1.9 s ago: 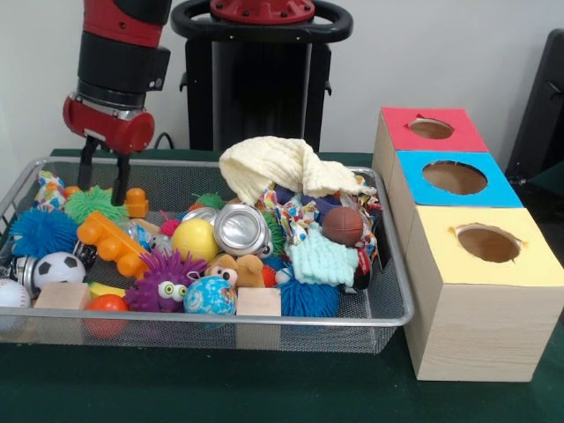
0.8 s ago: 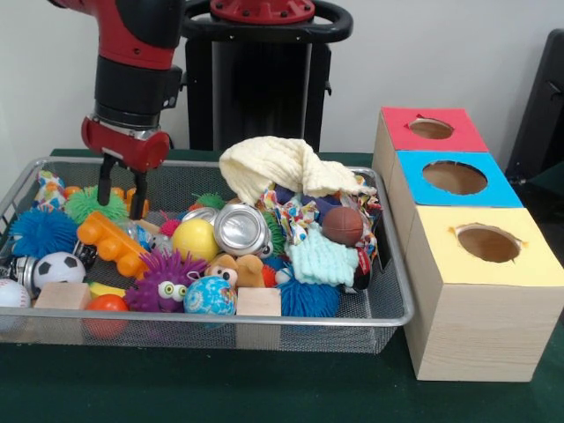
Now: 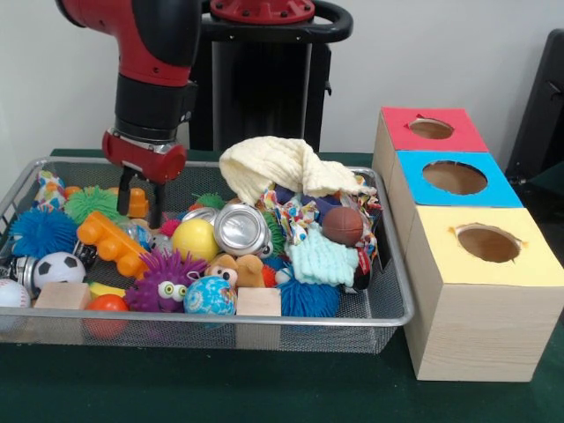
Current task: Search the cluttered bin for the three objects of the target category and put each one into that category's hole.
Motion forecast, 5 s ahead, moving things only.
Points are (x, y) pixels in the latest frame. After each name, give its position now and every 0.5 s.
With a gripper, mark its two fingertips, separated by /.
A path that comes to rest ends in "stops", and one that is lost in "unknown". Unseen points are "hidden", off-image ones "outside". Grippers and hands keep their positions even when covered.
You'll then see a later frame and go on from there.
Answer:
gripper: (147, 223)/(123, 213) (161, 221)/(138, 211) (166, 223)/(143, 213) (168, 223)/(145, 214) (176, 223)/(151, 213) (175, 221)/(150, 212) (174, 221)/(149, 211) (174, 221)/(149, 211) (168, 224)/(143, 214) (161, 226)/(135, 216) (151, 230)/(126, 219)

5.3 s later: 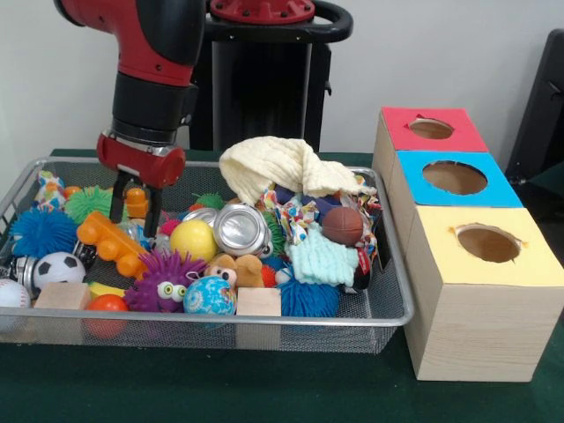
gripper: (141, 232)/(116, 221) (139, 236)/(114, 225) (140, 238)/(115, 227) (136, 242)/(112, 231) (138, 244)/(113, 233) (132, 243)/(107, 232) (131, 244)/(107, 233) (133, 245)/(109, 234) (134, 245)/(110, 234) (139, 245)/(115, 235) (139, 245)/(114, 234)

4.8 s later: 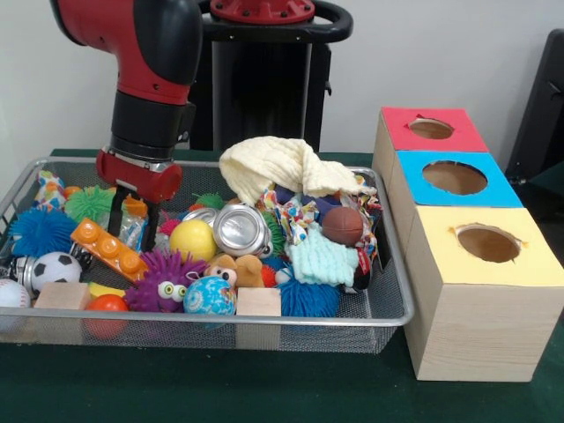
gripper: (139, 245)/(114, 234) (138, 245)/(114, 234) (135, 242)/(110, 232) (130, 234)/(105, 223) (135, 228)/(110, 217) (145, 223)/(121, 213) (146, 223)/(122, 212) (135, 225)/(113, 215) (133, 226)/(111, 215) (127, 227)/(106, 217) (127, 229)/(108, 220)

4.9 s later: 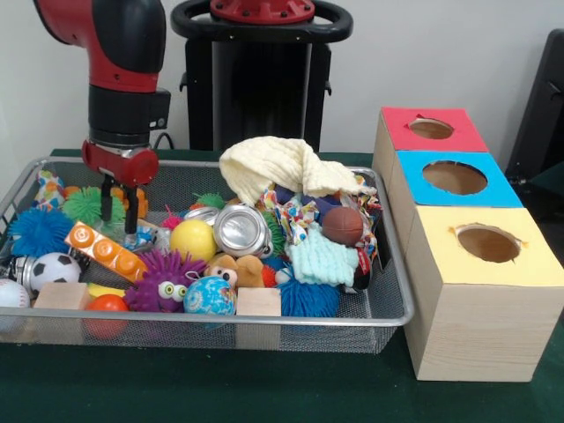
long orange toy brick: (106, 251) (105, 252) (104, 256) (103, 256) (103, 256) (104, 257) (100, 266) stops
clear plastic bottle with blue label: (128, 234) (133, 234) (139, 235) (149, 238) (147, 240) (144, 241) (133, 241) stops
gripper: (126, 229)/(107, 220) (131, 232)/(113, 224) (135, 244)/(117, 238) (152, 253)/(134, 248) (163, 258)/(144, 254) (170, 255)/(170, 255) (176, 242)/(176, 242) (176, 208)/(176, 208) (143, 207)/(143, 207) (132, 209)/(132, 209) (138, 213)/(127, 208)

